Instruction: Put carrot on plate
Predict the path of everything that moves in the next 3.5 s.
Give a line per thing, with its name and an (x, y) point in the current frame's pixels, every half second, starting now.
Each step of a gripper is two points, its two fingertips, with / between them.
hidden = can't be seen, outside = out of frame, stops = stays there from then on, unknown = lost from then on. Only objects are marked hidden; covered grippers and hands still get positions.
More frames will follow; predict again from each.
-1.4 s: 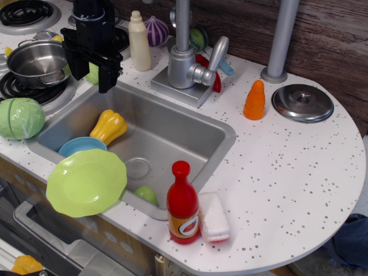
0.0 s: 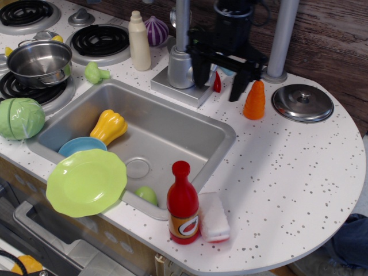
orange toy carrot: (255, 102) (255, 102) (255, 102) (254, 101) (251, 100) (241, 99) (192, 85) (130, 101)
black robot gripper: (200, 87)/(233, 101) (226, 78)/(258, 91) (247, 72)/(279, 84) (248, 82)/(276, 93) (240, 90)/(262, 98) (232, 91)/(251, 98) (183, 77)/(204, 86) (120, 92)/(144, 100)

